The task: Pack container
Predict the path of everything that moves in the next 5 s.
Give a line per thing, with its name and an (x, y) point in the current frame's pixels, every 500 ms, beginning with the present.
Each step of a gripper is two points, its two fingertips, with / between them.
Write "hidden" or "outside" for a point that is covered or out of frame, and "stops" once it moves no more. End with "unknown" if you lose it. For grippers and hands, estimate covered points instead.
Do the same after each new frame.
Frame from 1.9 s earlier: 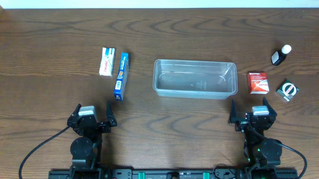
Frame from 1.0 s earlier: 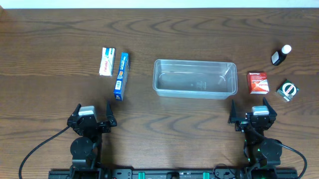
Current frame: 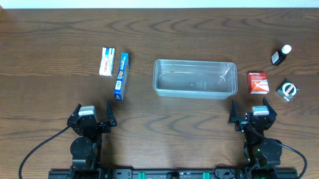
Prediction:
robot's left gripper: (81, 104)/(107, 102) (81, 104)/(107, 102) (81, 104)/(107, 102) (79, 101)/(105, 98) (79, 94)/(106, 94) (82, 72)/(111, 73) (94, 56)/(122, 52) (105, 59)/(128, 57) (105, 61)/(127, 62) (107, 69)/(127, 71) (118, 70)/(131, 71)

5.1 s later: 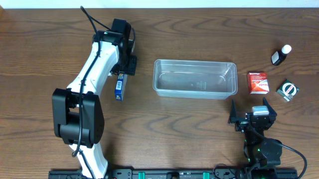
blue Kool Fever box: (122, 76) (122, 76) (120, 75) (119, 73) hidden hidden hidden hidden hidden (180, 72) (180, 71)
robot's left gripper: (120, 70)/(132, 72) (117, 71)/(129, 73) (117, 73)/(122, 75) (119, 72)/(119, 73) (150, 51)/(151, 52) (181, 70)/(182, 71) (184, 76)/(184, 77) (184, 74)/(184, 75) (179, 68)/(179, 69) (179, 65)/(179, 72) (180, 68)/(180, 68)

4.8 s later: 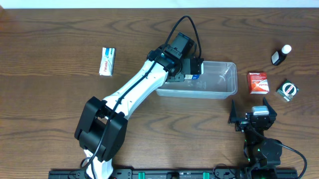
blue Kool Fever box: (180, 72) (180, 71) (180, 71) (180, 71) (180, 71) (180, 71) (180, 82) stops
robot's left gripper: (179, 64)/(180, 72) (182, 60)/(182, 61) (183, 62)/(184, 62) (179, 68)/(180, 68) (183, 61)/(183, 61) (181, 60)/(181, 60) (178, 65)/(178, 65) (181, 64)/(181, 64) (197, 71)/(197, 71) (212, 78)/(212, 79) (211, 79)/(212, 79)

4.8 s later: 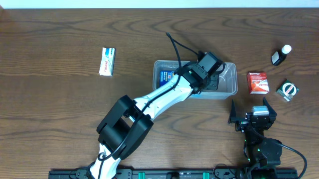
blue Kool Fever box: (180, 82) (180, 82) (180, 82) (180, 82) (180, 82) (180, 82) (175, 81) (171, 80) stops
clear plastic container: (195, 80) (195, 80) (195, 80) (195, 80) (195, 80) (195, 80) (191, 79) (187, 79) stops
robot's left gripper: (211, 80)/(212, 80) (209, 81)/(210, 81) (209, 79)/(209, 79) (208, 78)/(208, 78) (206, 80)/(206, 80) (205, 81)/(205, 82) (200, 79)/(200, 80) (196, 74)/(197, 75) (146, 47)/(146, 47) (79, 43)/(105, 38) (93, 52)/(116, 52)

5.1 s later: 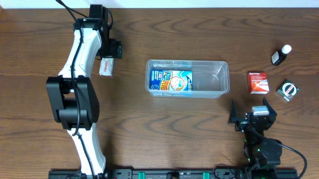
robot's left gripper: (93, 55)/(116, 55) (107, 64)/(119, 63) (135, 69)/(136, 69) (142, 74)/(142, 74) (145, 75)/(145, 75) (140, 73)/(141, 73) (101, 55)/(124, 58) (95, 53)/(118, 56) (98, 58)/(120, 61) (98, 62)/(119, 61) (100, 61)/(120, 60)

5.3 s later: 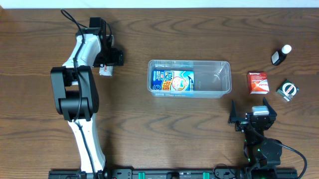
white Panadol box: (107, 62) (109, 62) (108, 61) (108, 61) (106, 44) (154, 50) (180, 62) (179, 73) (175, 73) stops
robot's left gripper: (101, 64)/(121, 64) (105, 64)/(118, 64) (104, 64)/(115, 64) (104, 63)/(114, 64) (102, 45)/(113, 47) (148, 46)/(157, 55) (171, 65)/(175, 76) (173, 71)/(173, 83) (168, 68)/(168, 79) (168, 69)/(168, 80) (169, 63)/(169, 82)

